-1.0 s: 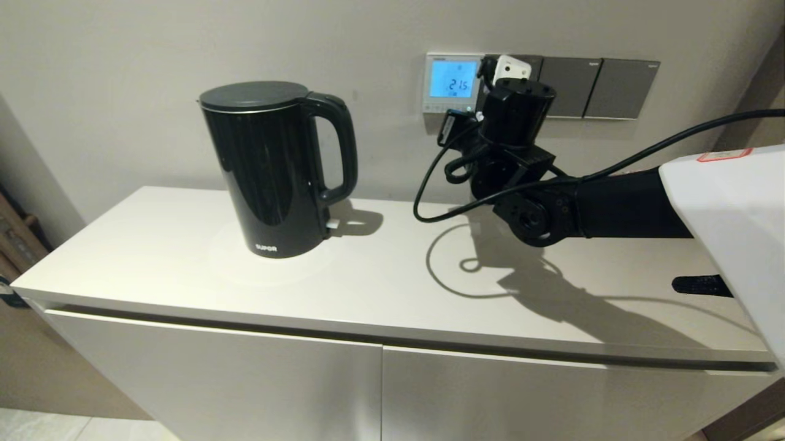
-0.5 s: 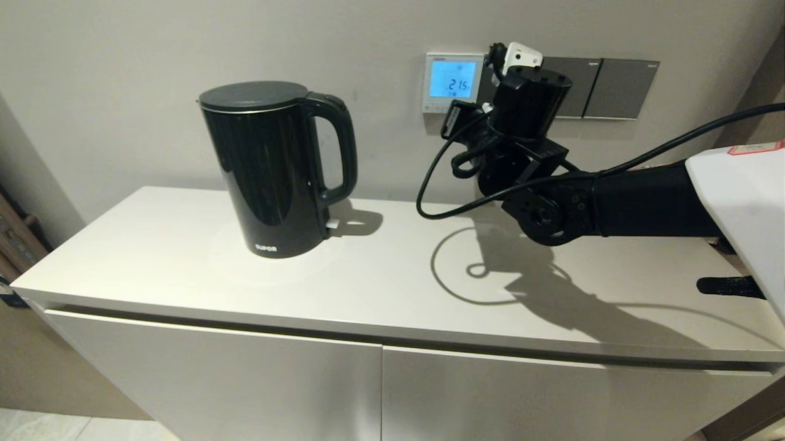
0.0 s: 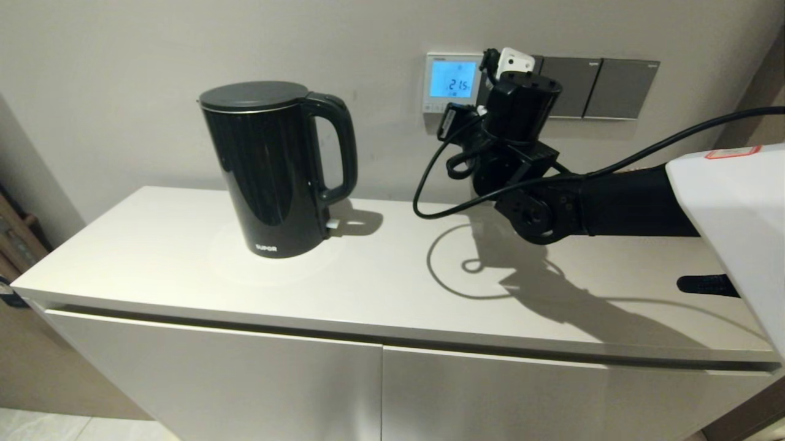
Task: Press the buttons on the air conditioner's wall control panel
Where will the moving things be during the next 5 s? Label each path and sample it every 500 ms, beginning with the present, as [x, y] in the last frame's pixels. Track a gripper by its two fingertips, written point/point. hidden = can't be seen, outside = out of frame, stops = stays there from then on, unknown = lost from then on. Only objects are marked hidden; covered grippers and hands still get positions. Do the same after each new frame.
robot's right gripper: [469, 103]/[471, 104] [467, 106]/[469, 106] [468, 102]/[470, 103] [467, 104]/[469, 104] [463, 108]/[465, 109] [464, 108]/[466, 108] [469, 85]/[471, 85] [535, 53]/[538, 54] [770, 34]/[774, 34] outside outside

